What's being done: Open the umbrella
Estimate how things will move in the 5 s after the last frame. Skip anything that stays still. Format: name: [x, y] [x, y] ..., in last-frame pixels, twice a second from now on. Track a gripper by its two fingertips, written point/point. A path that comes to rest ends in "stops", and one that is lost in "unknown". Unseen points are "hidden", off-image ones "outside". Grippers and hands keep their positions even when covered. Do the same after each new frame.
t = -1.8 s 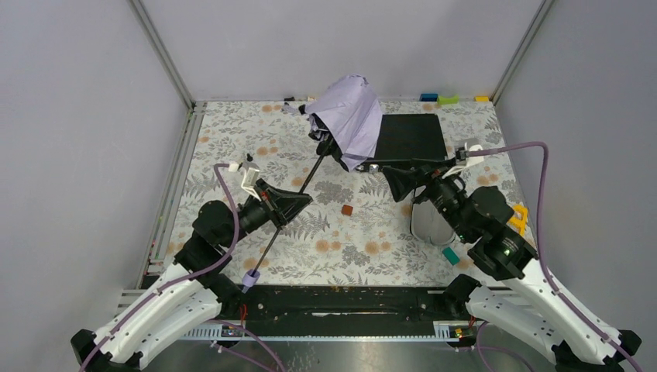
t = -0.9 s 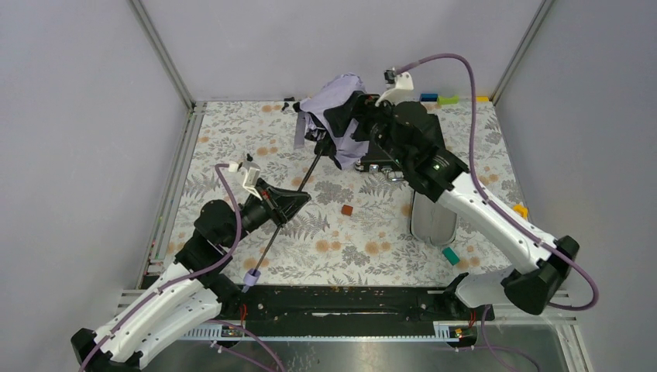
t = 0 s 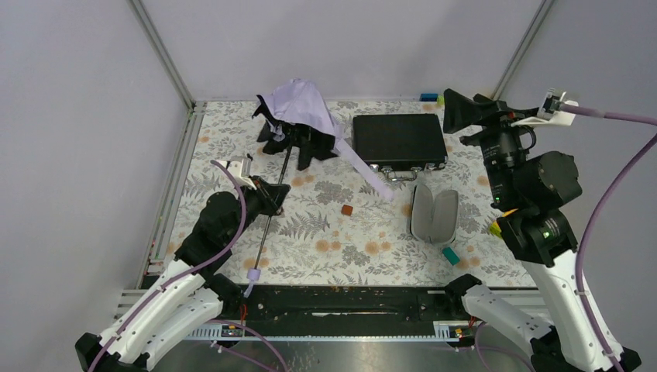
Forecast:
lavender umbrella with black lining: [298, 136] [308, 138] [306, 141] [306, 143] [328, 122] [322, 137] [323, 133] [328, 123] [333, 113] stops
robot's left gripper: [286, 184]/[288, 185] [289, 186]/[291, 186] [291, 186]/[293, 187] [294, 189]/[296, 189] [294, 184]/[295, 184] [294, 186]/[296, 187] [294, 185]/[295, 185] [298, 184]/[300, 184] stops
robot's right gripper: [444, 89]/[472, 94] [331, 108]/[361, 108] [289, 105]/[322, 101] [304, 116]/[305, 116] [375, 59]/[380, 59] [394, 96]/[424, 99] [357, 162]/[372, 160] [317, 187]/[328, 182] [309, 145]/[320, 143] [307, 130]/[317, 129] [308, 126]/[314, 126]

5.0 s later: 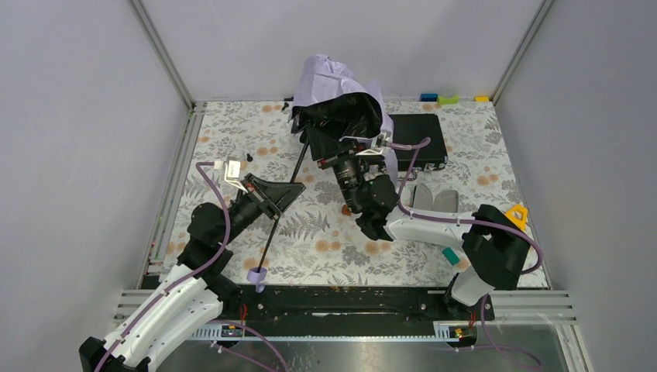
lavender umbrella with black lining: [333, 113] [331, 105] [326, 92] [326, 79] [325, 70] [352, 72] [361, 95] [365, 124] [367, 118] [361, 113] [360, 111]
robot's left gripper: [303, 183]/[304, 184] [304, 177]/[305, 178] [305, 170]/[306, 170] [306, 169]/[307, 170] [315, 181]/[316, 182] [325, 206]/[327, 207] [329, 219]/[330, 220] [332, 228]/[333, 228] [328, 225]/[329, 225] [324, 223]/[324, 223] [322, 222]/[322, 222]
robot's right gripper: [309, 125]/[313, 125] [308, 114]/[313, 114] [300, 97]/[306, 97] [302, 81]/[308, 81] [308, 77]/[314, 77] [326, 72]/[332, 73] [339, 81]/[345, 83] [339, 115]/[354, 117] [340, 128]/[356, 130] [335, 117]/[341, 122] [329, 102]/[328, 107]

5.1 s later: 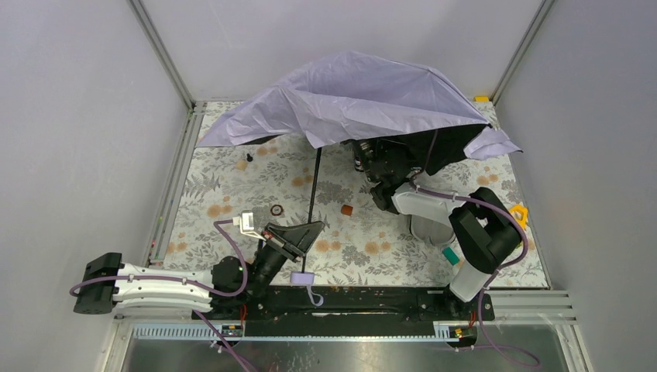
lavender umbrella with black lining: [359, 111] [359, 110] [359, 103] [370, 74] [383, 59] [369, 58] [352, 63] [341, 73] [341, 82] [415, 113] [447, 107]
robot's left gripper: [322, 222]/[323, 222] [322, 222]/[323, 222] [323, 222]/[324, 223] [323, 215]/[323, 216] [325, 219]/[326, 219] [325, 220]/[325, 220] [322, 225]/[322, 225] [324, 227]/[325, 227] [327, 226]/[330, 227] [285, 192]/[312, 199] [257, 153]/[290, 156]
robot's right gripper: [328, 101]/[327, 106] [325, 97]/[324, 99] [328, 85]/[327, 86] [322, 57]/[322, 58] [323, 48]/[324, 49] [316, 44]/[318, 46] [320, 60]/[322, 61] [324, 117]/[335, 119] [321, 136]/[322, 136] [353, 137]/[353, 137] [373, 143]/[374, 143]

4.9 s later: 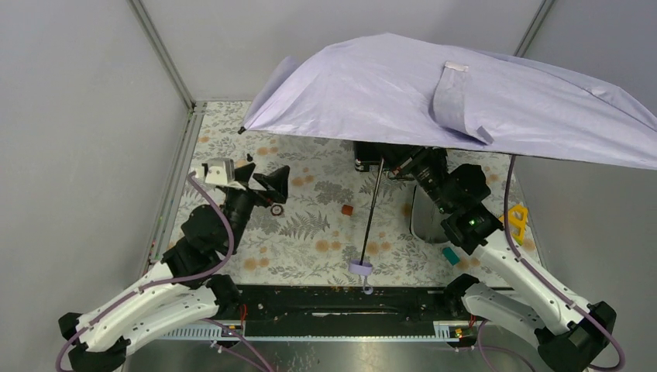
lavender umbrella with black lining: [448, 107] [444, 109] [443, 121] [427, 113] [381, 105] [405, 90] [437, 90] [486, 97] [441, 145] [374, 174] [313, 179]
open grey zip case: [434, 215] [434, 215] [434, 215] [434, 215] [434, 215] [434, 215] [434, 215] [434, 215] hidden [419, 213] [424, 216]
robot's left gripper: [256, 164]/[289, 166] [258, 132]/[288, 132] [262, 144]/[263, 144] [261, 172]/[273, 173] [240, 193]/[266, 202] [279, 228]/[291, 257] [282, 217]/[295, 249] [245, 174]/[277, 192] [176, 140]/[212, 127] [170, 146]/[205, 132] [176, 145]/[210, 133]
robot's right gripper: [375, 138]/[376, 138] [370, 154]/[370, 154] [379, 143]/[379, 143] [365, 128]/[366, 128] [337, 107]/[339, 106] [347, 80]/[348, 80] [386, 106]/[387, 105] [420, 106]/[421, 105] [374, 141]/[374, 140] [336, 167]/[336, 165] [342, 180]/[356, 160]

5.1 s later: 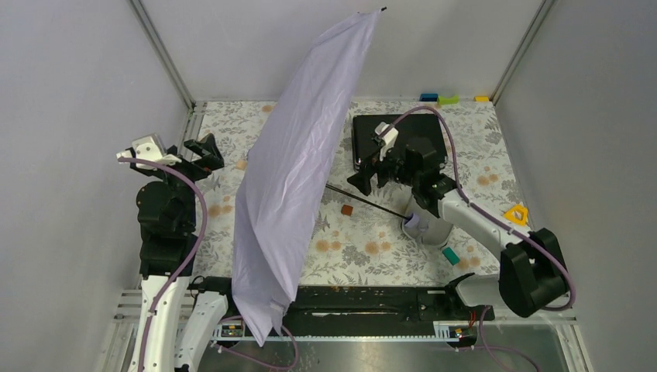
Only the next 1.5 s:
lavender umbrella with black lining: [300, 179] [308, 179] [314, 179] [314, 179]
robot's left gripper: [176, 145]/[211, 133] [176, 157]/[211, 144] [157, 186]/[191, 168] [159, 191]/[193, 174]
robot's right gripper: [348, 179]/[365, 161] [395, 172]/[421, 170] [436, 163]/[468, 169] [455, 173]/[490, 180]

